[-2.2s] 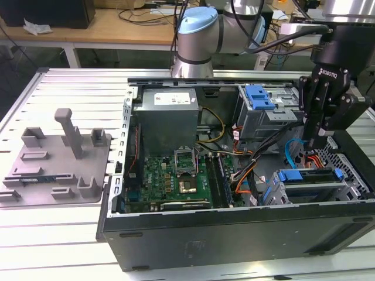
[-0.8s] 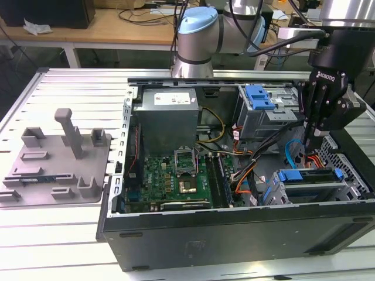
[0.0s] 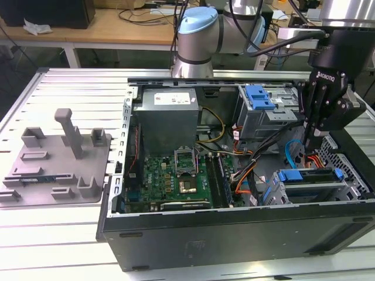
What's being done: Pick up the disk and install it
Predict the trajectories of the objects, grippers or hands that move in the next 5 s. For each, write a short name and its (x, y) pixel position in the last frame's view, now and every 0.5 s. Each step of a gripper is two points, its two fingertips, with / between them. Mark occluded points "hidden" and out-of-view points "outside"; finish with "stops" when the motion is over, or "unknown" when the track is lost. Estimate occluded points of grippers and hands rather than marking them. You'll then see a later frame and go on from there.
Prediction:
gripper: (309, 145)/(312, 148) (309, 146)/(311, 148) (308, 146)/(310, 148) (308, 146)/(310, 148) (306, 145)/(308, 146) (306, 146)/(308, 148) (307, 149)/(309, 151) (308, 152)/(310, 154) (313, 156)/(314, 158) (316, 159)/(317, 162) (316, 159)/(317, 162)

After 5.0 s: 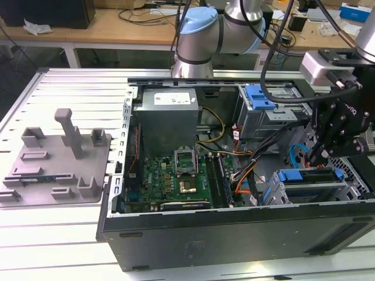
gripper: (316, 159)/(317, 162) (316, 161)/(318, 164) (317, 162)/(318, 165) (317, 163)/(318, 166) (317, 163)/(318, 166) (317, 163)/(319, 166) (317, 164)/(319, 167) (316, 165)/(318, 168) (316, 166)/(317, 169) stops

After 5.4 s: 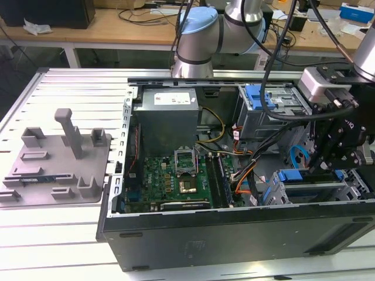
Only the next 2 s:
gripper: (314, 168)/(316, 172) (317, 163)/(320, 169) (320, 158)/(324, 165) (320, 158)/(324, 164) (322, 161)/(322, 161)

